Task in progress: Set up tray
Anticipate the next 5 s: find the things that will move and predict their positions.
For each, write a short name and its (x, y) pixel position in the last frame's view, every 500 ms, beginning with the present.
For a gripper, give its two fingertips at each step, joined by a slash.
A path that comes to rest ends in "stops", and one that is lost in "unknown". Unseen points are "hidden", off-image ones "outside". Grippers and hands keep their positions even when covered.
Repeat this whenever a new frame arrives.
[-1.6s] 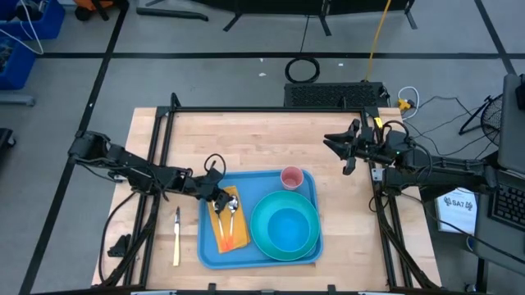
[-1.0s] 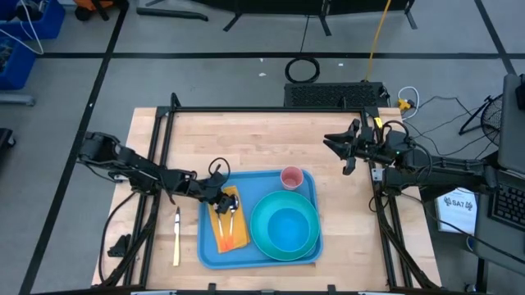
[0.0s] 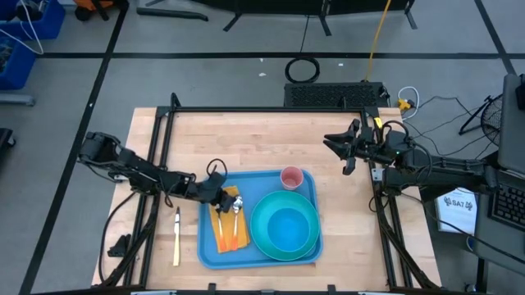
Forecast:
robot's left gripper: (237, 200)/(237, 200) (234, 200)/(234, 200) (229, 198)/(230, 198) (226, 198)/(226, 198) (224, 195)/(224, 195) (223, 195)/(224, 196) (223, 195)/(225, 196) (210, 208)/(212, 209) (185, 251)/(188, 251) (180, 251)/(180, 251) (175, 242)/(175, 242)

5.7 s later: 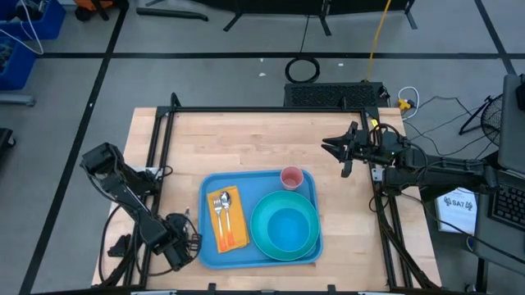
knife with cream handle: hidden hidden hidden hidden hidden hidden hidden hidden hidden (185, 226) (205, 220)
robot's left gripper: (181, 242)/(182, 242) (186, 241)/(188, 241) (183, 243)/(189, 243) (179, 245)/(186, 246) (180, 249)/(186, 249) (179, 248)/(184, 248) (183, 252)/(189, 252) (177, 252)/(185, 252) (183, 252)/(190, 252) (183, 247)/(186, 247) (198, 234)/(201, 235)

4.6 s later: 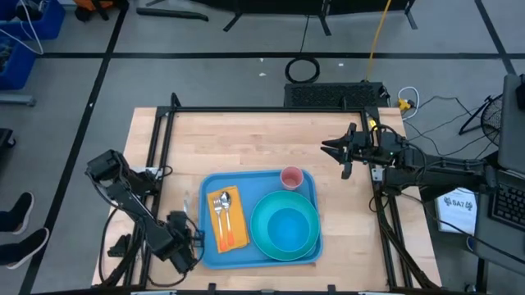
knife with cream handle: (185, 226) (210, 218) (235, 211) (239, 211) (238, 214) stops
robot's left gripper: (182, 238)/(186, 238) (209, 229)/(212, 230) (238, 220)/(240, 220) (240, 220)/(242, 220) (240, 229)/(243, 229) (238, 230)/(244, 229) (244, 217)/(253, 223) (201, 174)/(207, 186) (211, 168)/(211, 181) (214, 162)/(214, 174) (214, 159)/(215, 170)
robot's right gripper: (322, 146)/(323, 142) (322, 145)/(323, 141) (322, 144)/(323, 141) (322, 144)/(323, 140) (322, 144)/(323, 140) (322, 144)/(323, 140) (323, 144)/(324, 140) (361, 141)/(362, 137) (354, 151)/(354, 147) (338, 167)/(337, 163) (332, 159)/(332, 155)

